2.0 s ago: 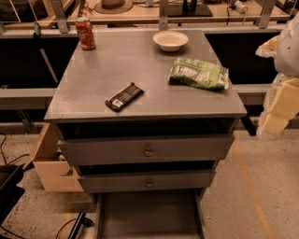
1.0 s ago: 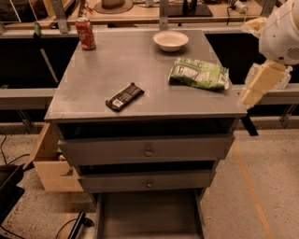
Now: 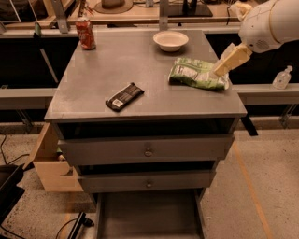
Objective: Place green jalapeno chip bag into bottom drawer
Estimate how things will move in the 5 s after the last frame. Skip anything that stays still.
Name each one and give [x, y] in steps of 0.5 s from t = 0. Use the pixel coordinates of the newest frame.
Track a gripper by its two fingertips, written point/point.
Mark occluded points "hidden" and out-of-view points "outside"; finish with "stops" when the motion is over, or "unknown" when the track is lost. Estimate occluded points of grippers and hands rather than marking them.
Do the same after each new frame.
green jalapeno chip bag: [199, 74] [199, 74] [199, 74] [199, 74] [199, 74] [198, 74] [196, 73] [197, 71] [199, 68] [208, 72] [234, 93]
robot gripper: [212, 76]/[231, 7] [207, 76]/[231, 15] [203, 73]/[231, 21] [201, 74]/[228, 30] [198, 79]/[222, 43] [195, 83]/[212, 57] [192, 83]/[206, 63] [194, 79]/[206, 63] [195, 74]/[207, 58] [204, 77]/[216, 60] [229, 98]/[243, 79]

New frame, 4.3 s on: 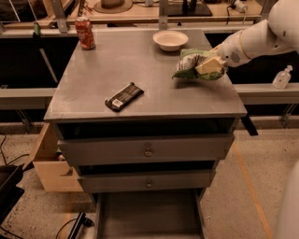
green jalapeno chip bag: [200, 65] [225, 86] [250, 107] [270, 127] [278, 146] [275, 168] [248, 194] [237, 206] [234, 210] [212, 209] [189, 210]
robot gripper: [196, 70]/[207, 54] [221, 91]/[234, 73] [245, 113]/[261, 91] [265, 134]/[282, 112] [274, 154]/[291, 134] [271, 175]/[286, 157] [242, 199]/[254, 183] [232, 211]/[242, 195] [229, 215]/[238, 199] [209, 214]/[217, 199] [187, 214]/[195, 201]

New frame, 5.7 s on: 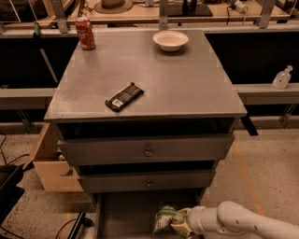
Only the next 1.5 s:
green jalapeno chip bag: [172, 221] [172, 221] [171, 224] [169, 227]
robot gripper: [171, 225]/[178, 212] [171, 225]/[178, 211] [171, 232]/[181, 205] [172, 237]/[184, 199]

